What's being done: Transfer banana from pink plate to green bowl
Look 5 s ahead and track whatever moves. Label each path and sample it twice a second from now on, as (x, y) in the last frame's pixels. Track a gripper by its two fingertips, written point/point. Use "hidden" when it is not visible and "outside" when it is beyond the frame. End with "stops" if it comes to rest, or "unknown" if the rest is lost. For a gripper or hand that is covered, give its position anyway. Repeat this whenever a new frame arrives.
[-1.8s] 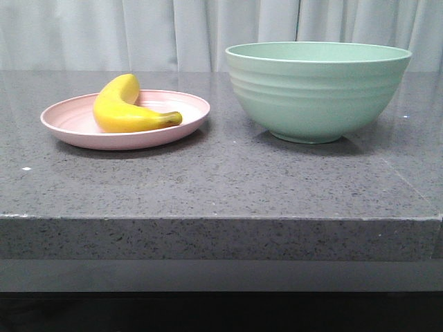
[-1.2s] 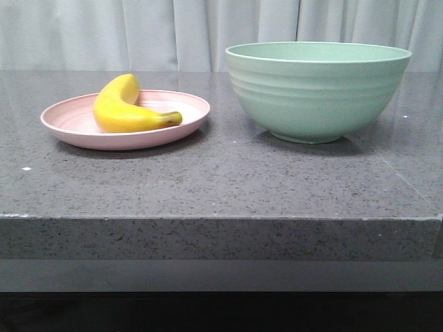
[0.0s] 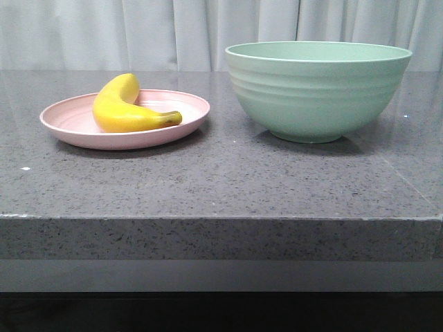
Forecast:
yellow banana: (125, 109) (125, 109) (125, 109) (125, 109) (125, 109) (125, 109) (125, 109) (125, 109) (125, 109) (121, 104) (114, 48)
robot's left gripper: outside outside outside outside outside (40, 34)/(87, 28) (63, 81)/(107, 78) (82, 95)/(124, 91) (90, 118)/(130, 113) (99, 118)/(123, 114) (93, 60)/(118, 55)

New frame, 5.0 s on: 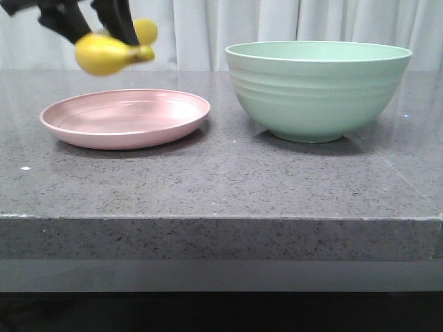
robot's left gripper: (94, 62)/(119, 57) outside outside outside outside stops

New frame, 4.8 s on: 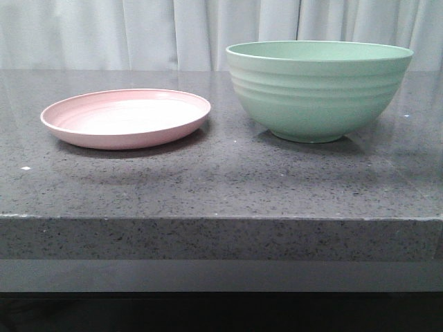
yellow banana: hidden hidden hidden hidden hidden hidden hidden (91, 14) (182, 12) (269, 20) (311, 35)

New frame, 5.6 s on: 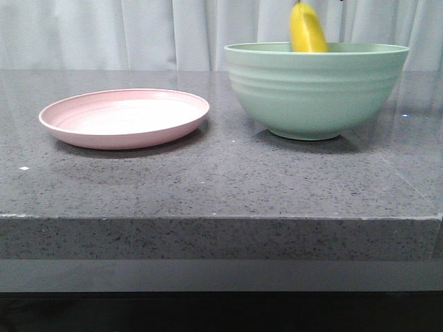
yellow banana: (309, 57) (310, 62) (310, 67) (311, 71) stops

